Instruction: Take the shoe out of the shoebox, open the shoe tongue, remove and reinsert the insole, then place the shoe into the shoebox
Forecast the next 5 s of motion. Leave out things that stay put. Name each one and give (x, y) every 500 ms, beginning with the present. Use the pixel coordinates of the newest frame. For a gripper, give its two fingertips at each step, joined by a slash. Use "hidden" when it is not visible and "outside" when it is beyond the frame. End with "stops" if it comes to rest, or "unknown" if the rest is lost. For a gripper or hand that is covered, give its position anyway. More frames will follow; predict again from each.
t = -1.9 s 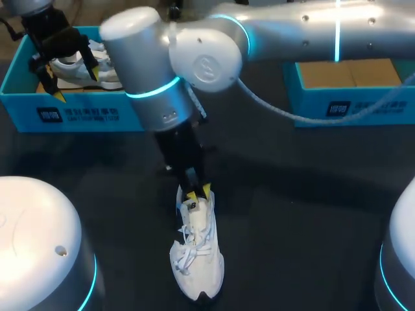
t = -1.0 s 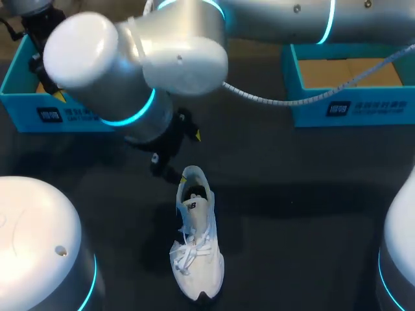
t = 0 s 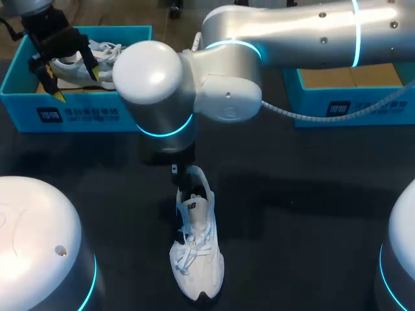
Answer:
white sneaker: (198, 237) (198, 237) (198, 236) (198, 235) (205, 224) (212, 196) (224, 193) (266, 162) (295, 152) (329, 144) (346, 119)
robot's right gripper: (189, 186)/(189, 153) (190, 191)/(190, 161) (198, 191)/(197, 161) (198, 182)/(197, 169) (199, 166)/(199, 162) (207, 135)/(207, 131) (219, 131)/(219, 126) (254, 95)/(254, 90) (276, 95)/(275, 91) (310, 80)/(309, 76) (321, 68)/(320, 64)

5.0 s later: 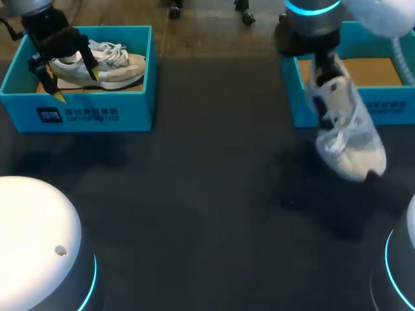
white sneaker: (346, 119) (362, 79) (378, 54) (389, 37) (398, 29) (403, 16) (386, 16) (371, 16) (366, 13) (364, 14) (362, 16)
robot's right gripper: (321, 68)/(320, 64) (347, 29)/(347, 26) (366, 6)/(366, 2) outside outside outside outside outside outside outside outside

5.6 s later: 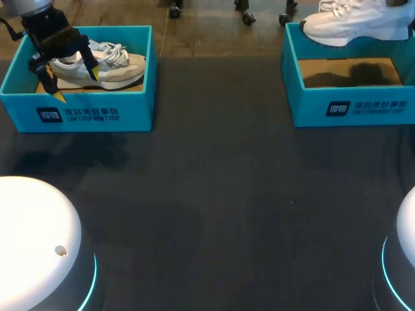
white sneaker: (360, 19) (358, 32) (356, 42) (356, 46) (358, 51) (359, 55) (366, 56) (364, 63) (361, 71) (361, 76) (360, 81)
robot's right gripper: outside (410, 35)/(414, 34) (410, 37)/(414, 36) (411, 45)/(414, 44) (410, 52)/(414, 51) (411, 54)/(414, 54) outside outside (413, 69)/outside (413, 77)/outside (410, 80)/(414, 79)

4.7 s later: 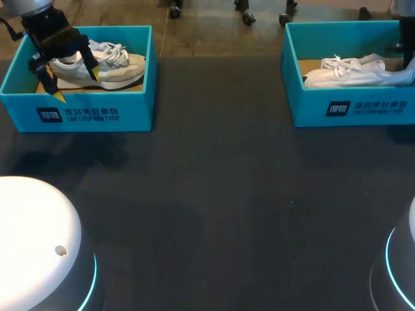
white sneaker: (361, 77) (359, 84) (356, 87) (355, 89) (354, 86) (354, 85) (354, 87) stops
robot's right gripper: (414, 77)/outside (411, 84)/(414, 84) (405, 89)/(409, 89) (402, 93)/(406, 93) (401, 92)/(405, 92) (402, 89)/(406, 88) (401, 94)/(405, 94) (403, 95)/(406, 95) (403, 95)/(406, 95) (393, 95)/(411, 93) (392, 76)/outside

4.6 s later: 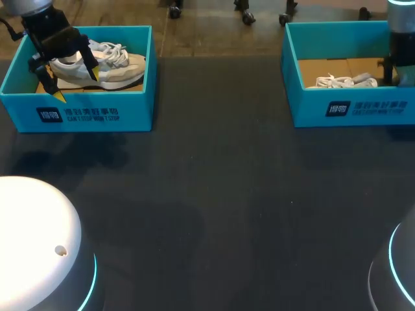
robot's left gripper: (94, 82)/(65, 101) (94, 82)/(65, 101) (94, 82)/(65, 101) (94, 82)/(65, 101) (71, 63)/(39, 75) (67, 52)/(35, 57) (55, 39)/(25, 44) (60, 42)/(30, 41) (68, 48)/(38, 47) (69, 54)/(40, 53) (68, 63)/(41, 62)
robot's right gripper: (392, 93)/(414, 91) (394, 71)/outside (395, 72)/outside (393, 81)/outside stops

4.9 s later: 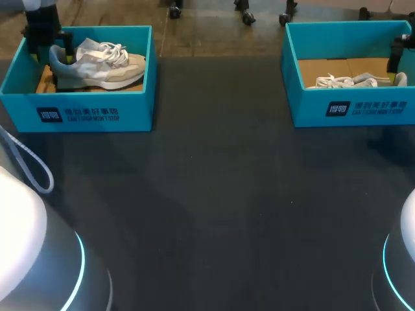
beige and white sneaker: (97, 67) (97, 65) (97, 64) (96, 60) (92, 47) (87, 32) (79, 15) (79, 12) (78, 23) (76, 38) (92, 70)
robot's left gripper: (67, 61)/(40, 60) (68, 68)/(44, 67) (63, 70)/(50, 70) (55, 67)/(49, 67) (49, 53)/(44, 53) (43, 39)/(37, 39) (30, 20)/(24, 20) (24, 11)/(17, 10) (20, 20)/(13, 19) (10, 33)/(2, 32) (30, 72)/(23, 71)

